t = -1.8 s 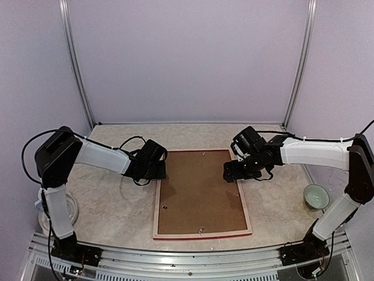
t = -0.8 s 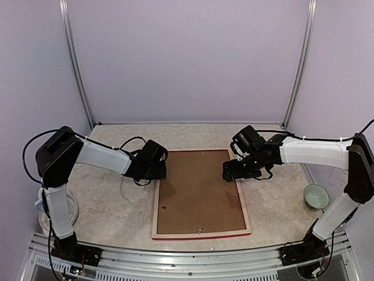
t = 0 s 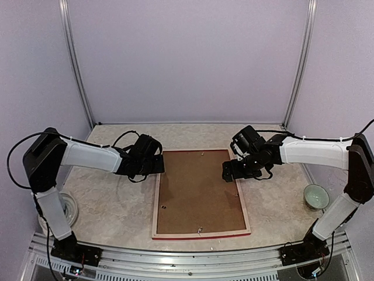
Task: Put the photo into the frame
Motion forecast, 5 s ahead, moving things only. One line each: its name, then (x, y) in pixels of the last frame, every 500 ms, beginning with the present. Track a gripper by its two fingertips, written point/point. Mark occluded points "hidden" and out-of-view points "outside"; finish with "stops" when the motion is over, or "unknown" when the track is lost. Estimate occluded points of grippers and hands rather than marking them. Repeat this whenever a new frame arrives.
robot's left gripper: (150, 166)/(163, 164) (144, 186)/(165, 186) (144, 199)/(163, 201) (147, 203)/(164, 206) (147, 204)/(164, 207) (149, 197)/(167, 199) (149, 202)/(165, 205) (147, 203)/(162, 206) (146, 202)/(161, 204) (145, 204)/(160, 207) (148, 205)/(161, 208)

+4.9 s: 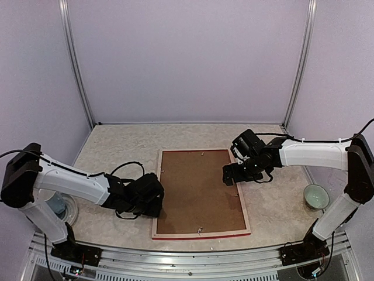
robot's left gripper: (147, 205)/(161, 208) (149, 205)/(161, 207) (146, 203)/(158, 206) (148, 205)/(160, 208) (150, 206)/(161, 209) (150, 204)/(161, 207) (149, 205)/(160, 209) (151, 205)/(161, 208) (154, 206)/(160, 207) (154, 205)/(159, 206) (150, 202)/(160, 204)

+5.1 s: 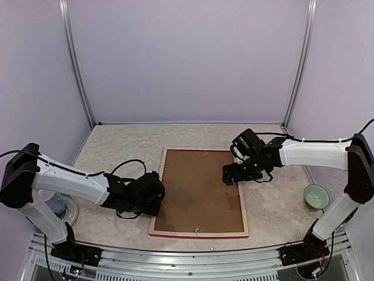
wooden picture frame with brown backing: (200, 190) (200, 190) (200, 190) (200, 190) (199, 190) (199, 190) (199, 190) (199, 190) (199, 190) (196, 187) (189, 186)
robot's left gripper: (150, 203)/(160, 206) (152, 204)/(161, 206) (154, 203)/(159, 204) (151, 202)/(159, 203) (138, 190)/(155, 191) (138, 197)/(159, 200) (137, 203)/(160, 207) (135, 207)/(153, 210) (141, 209)/(155, 211) (139, 203)/(152, 205) (123, 190)/(139, 191)
robot's right gripper: (223, 180)/(245, 176) (223, 180)/(245, 176) (223, 180)/(245, 176) (223, 180)/(245, 176) (223, 180)/(245, 176) (228, 184)/(249, 181) (232, 173)/(253, 173) (228, 169)/(248, 169) (229, 166)/(249, 166) (231, 164)/(251, 165) (230, 148)/(249, 149)

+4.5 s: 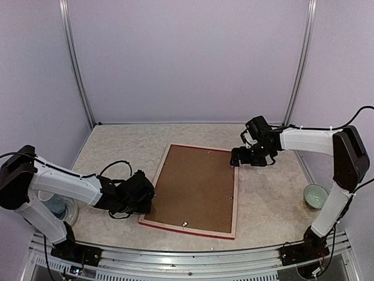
robot's left gripper: (137, 201)/(150, 203) (122, 188)/(139, 188) (123, 191)/(143, 190) (122, 191)/(144, 190) (122, 187)/(143, 185) (126, 187)/(146, 185) (126, 189)/(146, 187) stops
robot's right gripper: (231, 163)/(251, 163) (229, 147)/(248, 147) (219, 142)/(236, 139) (211, 147)/(224, 140) (206, 153)/(216, 146) (207, 154)/(216, 148) (209, 148)/(218, 143) (207, 148)/(216, 143) (209, 151)/(216, 147) stops

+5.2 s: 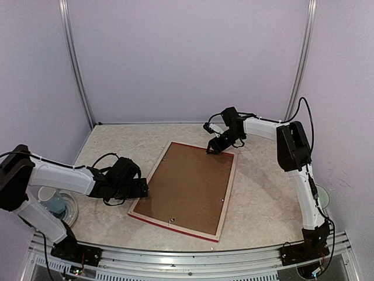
robot's left gripper: (128, 190)/(147, 188) (128, 191)/(148, 189) (127, 191)/(147, 189) (127, 191)/(147, 189) (127, 191)/(147, 189) (127, 191)/(147, 189) (127, 191)/(147, 189) (127, 192)/(147, 190) (123, 183)/(145, 180) (126, 207)/(148, 204) (134, 221)/(157, 219)
robot's right gripper: (208, 153)/(214, 149) (208, 151)/(213, 148) (208, 151)/(213, 148) (208, 150)/(212, 148) (207, 151)/(214, 147) (206, 148)/(213, 145) (206, 151)/(211, 148) (206, 151)/(212, 147) (205, 152)/(216, 147) (210, 154)/(223, 150) (213, 152)/(226, 148)

